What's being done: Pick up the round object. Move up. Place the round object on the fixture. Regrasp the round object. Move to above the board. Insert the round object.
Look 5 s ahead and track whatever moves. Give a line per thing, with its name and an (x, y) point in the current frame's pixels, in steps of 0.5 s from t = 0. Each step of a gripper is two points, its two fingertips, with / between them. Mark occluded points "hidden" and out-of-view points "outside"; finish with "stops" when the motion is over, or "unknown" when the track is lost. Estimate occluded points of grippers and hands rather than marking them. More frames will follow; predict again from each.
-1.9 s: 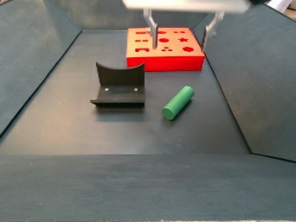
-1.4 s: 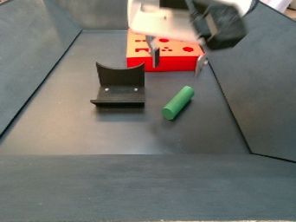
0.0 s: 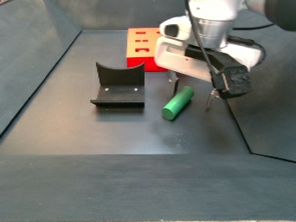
green cylinder: (178, 103) (178, 103) (183, 106) (182, 103) (180, 99) (182, 85) (184, 69) (188, 42) (183, 23) (171, 15) (154, 13)
gripper: (175, 93)/(206, 104) (175, 94)/(205, 105) (182, 97)/(195, 102) (180, 95)/(194, 100) (179, 91)/(192, 96) (180, 78)/(194, 82) (182, 62)/(197, 67) (185, 39)/(203, 44) (179, 19)/(197, 23) (161, 11)/(179, 12) (145, 8)/(163, 9)

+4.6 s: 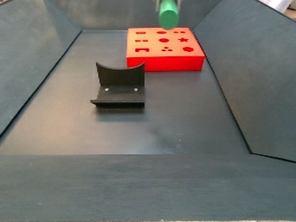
green cylinder: (168, 13) (151, 15) (135, 27) (121, 30) (118, 35) (120, 53) (120, 75) (119, 79) stops
gripper: (158, 10)/(175, 11) (142, 7)/(160, 8) (128, 21)/(146, 22) (114, 21)/(132, 22) (110, 19)/(127, 20) (111, 40)/(128, 40) (112, 66)/(127, 65) (111, 67)/(126, 67) (99, 56)/(133, 55) (94, 30)/(132, 29) (95, 7)/(134, 5)

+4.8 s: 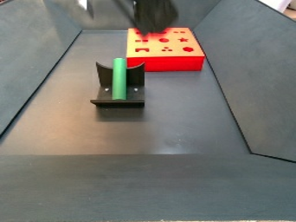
gripper: (94, 15)/(132, 14) (97, 5)/(135, 3) (97, 9)/(135, 5) (96, 10)/(136, 6) (97, 8)/(137, 6) (96, 6)/(138, 4) (96, 7)/(138, 3) (102, 35)/(140, 32) (105, 61)/(140, 59) (105, 75)/(138, 73) (111, 75)/(132, 74)

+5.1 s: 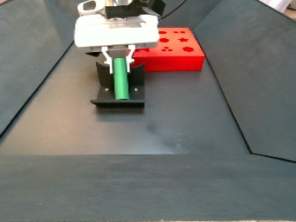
green cylinder: (121, 79) (123, 63) (125, 39) (127, 10) hidden hidden hidden hidden hidden hidden hidden
gripper: (114, 75)/(129, 73) (116, 60)/(132, 58) (116, 35)/(135, 35) (117, 4)/(138, 5) outside outside outside outside outside outside outside

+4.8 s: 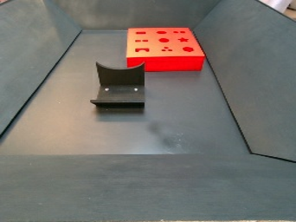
green cylinder: hidden hidden hidden hidden (166, 11) (166, 20) (166, 23) (166, 23) (164, 25) (164, 31) (163, 37)
gripper: outside outside outside outside (160, 8)/(172, 8) (160, 15)/(172, 14) (159, 18)/(171, 18) (160, 18)/(172, 18) (158, 19)/(170, 19) (158, 25)/(170, 25) (158, 34)/(169, 34)

